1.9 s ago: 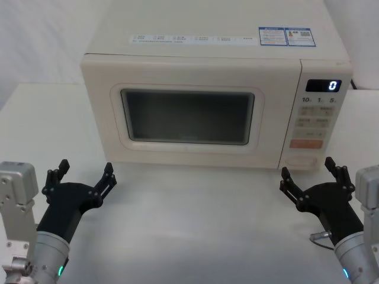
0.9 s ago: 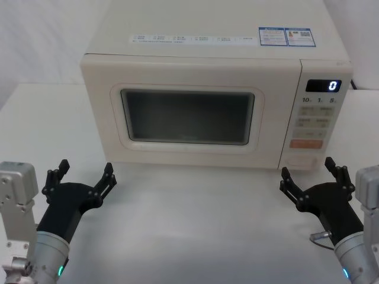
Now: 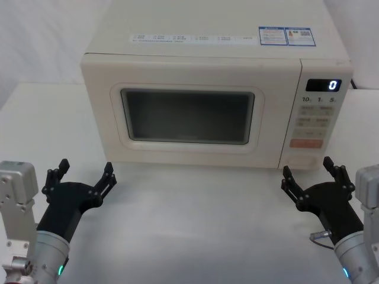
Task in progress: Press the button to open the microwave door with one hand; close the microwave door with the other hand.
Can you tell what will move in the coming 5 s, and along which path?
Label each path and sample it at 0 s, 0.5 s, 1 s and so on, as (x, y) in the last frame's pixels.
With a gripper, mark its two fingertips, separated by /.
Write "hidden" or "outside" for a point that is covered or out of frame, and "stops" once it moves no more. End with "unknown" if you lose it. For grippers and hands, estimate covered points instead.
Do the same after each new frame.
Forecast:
right gripper: (286, 167)/(327, 158) (295, 163)/(318, 158) (306, 163)/(310, 162) (306, 163)/(310, 162) (304, 160)/(309, 159) (293, 163)/(298, 162) (293, 163)/(298, 162) (293, 163)/(298, 162) (294, 162)/(298, 161) stops

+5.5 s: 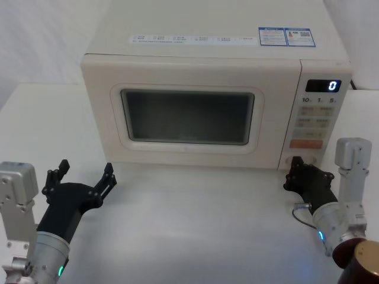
cream microwave door with window: (192, 110) (189, 122) (187, 134) (144, 167) (117, 169) stops
right gripper: (295, 157)/(300, 157) (293, 156)/(298, 156) (291, 156)/(296, 155) (291, 155)/(296, 154) (296, 156)/(300, 156) (304, 153)/(309, 153) (312, 151)/(317, 150) (324, 146)/(329, 145) (342, 137)/(347, 136) (359, 128)/(364, 127) (355, 129)/(366, 126)

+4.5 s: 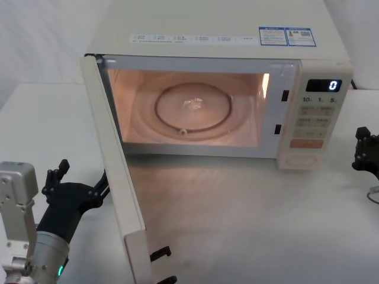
left gripper: (65, 161)/(109, 164) (65, 161)/(109, 164) (65, 161)/(109, 164) (65, 160)/(109, 163) (65, 160)/(109, 163) (65, 159)/(109, 162) (65, 159)/(109, 162) (70, 160)/(104, 162) (79, 162)/(95, 163) (79, 165)/(84, 166) (59, 172)/(64, 173)
right gripper: (359, 128)/(364, 127) (355, 129)/(366, 126) (347, 129)/(372, 124) (340, 131)/(378, 121) stops

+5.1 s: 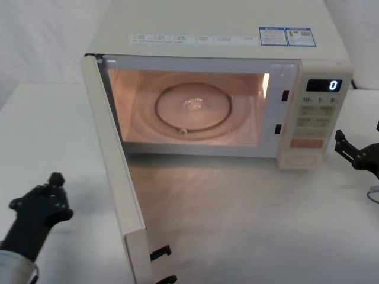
cream microwave door with window: (117, 169) (117, 169) (117, 169) (117, 169) (144, 165) (172, 152) (187, 136) (191, 127) (193, 122) (193, 117) (193, 115)
left gripper: (54, 173)/(60, 174) (20, 162)/(26, 164) (37, 156)/(44, 161) (75, 152)/(81, 158) (125, 146)/(130, 154) (161, 133)/(166, 139) (179, 109)/(185, 113) (195, 95)/(201, 98) (212, 90)/(218, 93) (231, 82)/(237, 85) (252, 79)/(257, 83)

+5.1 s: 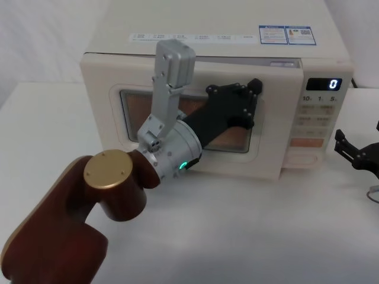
left gripper: (256, 79)/(261, 83) (263, 75)/(268, 78) (260, 73)/(265, 76) (256, 71)/(261, 74) (257, 70)/(262, 73) (261, 81)/(267, 85) (216, 107)/(222, 110) (157, 119)/(163, 121) (108, 131)/(115, 133) (71, 144)/(77, 145) (50, 158)/(55, 159)

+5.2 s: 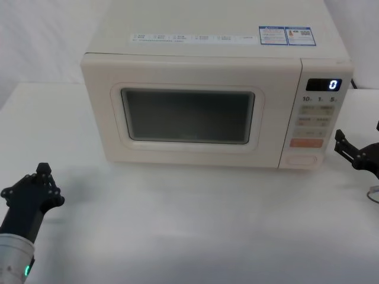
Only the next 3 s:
left gripper: (41, 164)/(47, 164) (47, 162)/(54, 162) (52, 160)/(61, 160) (49, 158)/(69, 158) (41, 158)/(77, 158) (37, 159)/(81, 159) (37, 159)/(81, 159)

